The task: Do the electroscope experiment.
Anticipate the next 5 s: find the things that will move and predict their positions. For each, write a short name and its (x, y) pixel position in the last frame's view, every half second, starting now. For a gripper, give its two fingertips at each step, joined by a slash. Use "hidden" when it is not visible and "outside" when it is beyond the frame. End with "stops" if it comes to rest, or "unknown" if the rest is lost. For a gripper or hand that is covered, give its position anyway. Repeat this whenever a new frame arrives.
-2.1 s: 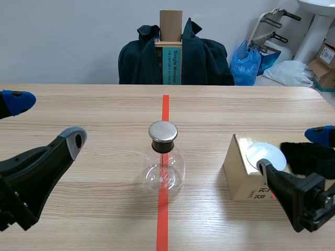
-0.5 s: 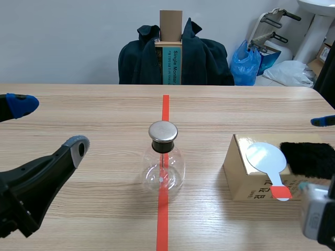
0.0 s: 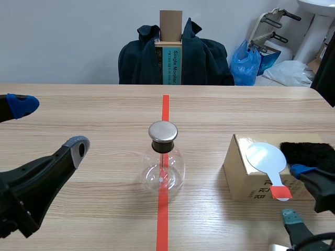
white plastic paddle with red-taped handle: (269, 166) (269, 166) (269, 166) (269, 166) (278, 157) (319, 76) (332, 23) (327, 5) (243, 40) (201, 94) (204, 118)
robot's left gripper: (34, 105)/(79, 137) (34, 106)/(80, 138) (34, 106)/(80, 138) (34, 106)/(80, 138) (34, 106)/(80, 138) (39, 119)/(83, 153) (66, 154)/(66, 154) (113, 166)/(113, 166) (127, 174)/(127, 174) stops
robot's right gripper: (284, 208)/(296, 170) (270, 210)/(286, 174) (273, 204)/(287, 173) (278, 183)/(278, 182) (288, 178)/(288, 177) outside outside outside (270, 53)/(271, 51) (206, 117)/(206, 116) (218, 127)/(218, 126)

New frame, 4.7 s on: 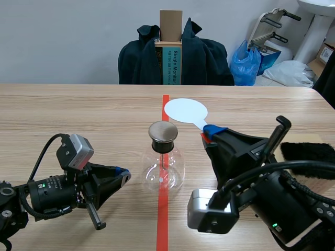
white plastic paddle with red-taped handle: (191, 117) (213, 118) (200, 122) (180, 128) (174, 133) (195, 126) (215, 120) (204, 123) (182, 130) (173, 134) (186, 126)
robot's right gripper: (207, 131)/(207, 130) (227, 132)/(227, 132) (223, 129)/(223, 128) (196, 143)/(196, 142) (191, 148)/(191, 147) (209, 139)/(209, 139) (230, 131)/(230, 130) (220, 134)/(220, 133) (197, 143)/(197, 142) (189, 149)/(189, 148) (201, 141)/(201, 140)

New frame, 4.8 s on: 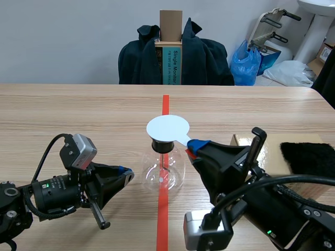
white plastic paddle with red-taped handle: (173, 134) (205, 115) (242, 89) (306, 33) hidden hidden hidden (330, 162) (303, 162) (309, 162) (305, 164)
robot's left gripper: (131, 173)/(131, 173) (131, 173)/(131, 173) (131, 173)/(131, 173) (131, 173)/(131, 173) (129, 175)/(129, 175) (77, 152)/(94, 195) (54, 151)/(78, 202) stops
robot's right gripper: (191, 147)/(192, 146) (219, 132)/(219, 131) (247, 111)/(247, 110) (318, 63)/(319, 62) outside outside outside outside (310, 187)/(310, 186) (328, 188)/(328, 187) (322, 186)/(323, 185)

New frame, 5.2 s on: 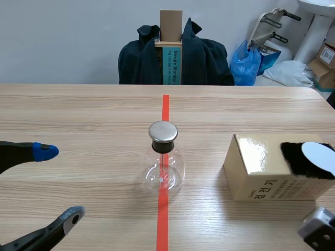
white plastic paddle with red-taped handle: (328, 164) (310, 166) (318, 164) hidden hidden hidden hidden (244, 30) (225, 65) (206, 100) (189, 124)
robot's left gripper: (54, 154)/(78, 204) (54, 154)/(78, 204) (54, 154)/(78, 204) (54, 154)/(78, 204) (56, 157)/(79, 206) (98, 172)/(98, 172) (125, 173)/(125, 173) stops
robot's right gripper: outside (329, 188)/(330, 187) outside outside outside outside outside (248, 67)/(249, 66) (227, 135)/(228, 135) (227, 132)/(228, 131) (206, 137)/(206, 136)

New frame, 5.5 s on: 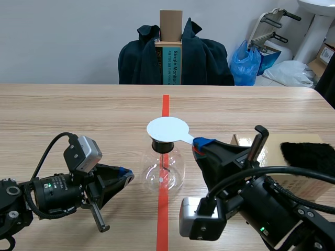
white plastic paddle with red-taped handle: (174, 133) (190, 126) (207, 119) (205, 117) (197, 118) (191, 118) (185, 118) (190, 116) (198, 115) (197, 116) (189, 118)
robot's right gripper: (196, 144)/(196, 144) (201, 142)/(201, 142) (226, 134)/(227, 133) (228, 129)/(229, 128) (205, 136)/(205, 135) (194, 143)/(194, 142) (198, 139)/(198, 138) (224, 121)/(225, 120) (227, 124)/(227, 123) (206, 129)/(206, 129) (199, 132)/(199, 131)

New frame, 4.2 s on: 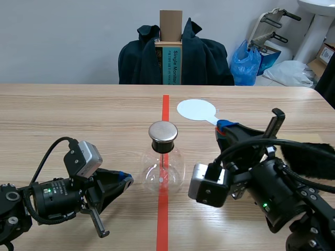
white plastic paddle with red-taped handle: (202, 114) (193, 117) (185, 119) (179, 121) (179, 121) (182, 118) (195, 108) (190, 113) (184, 118) (176, 123) (182, 121)
robot's right gripper: (219, 125)/(220, 125) (202, 131)/(203, 130) (199, 132)/(200, 131) (199, 132)/(200, 131) (199, 132)/(200, 131) (199, 132)/(200, 131) (219, 118)/(220, 117) (229, 124)/(229, 124) (211, 129)/(211, 128) (196, 135)/(196, 134) (194, 136)/(194, 135)

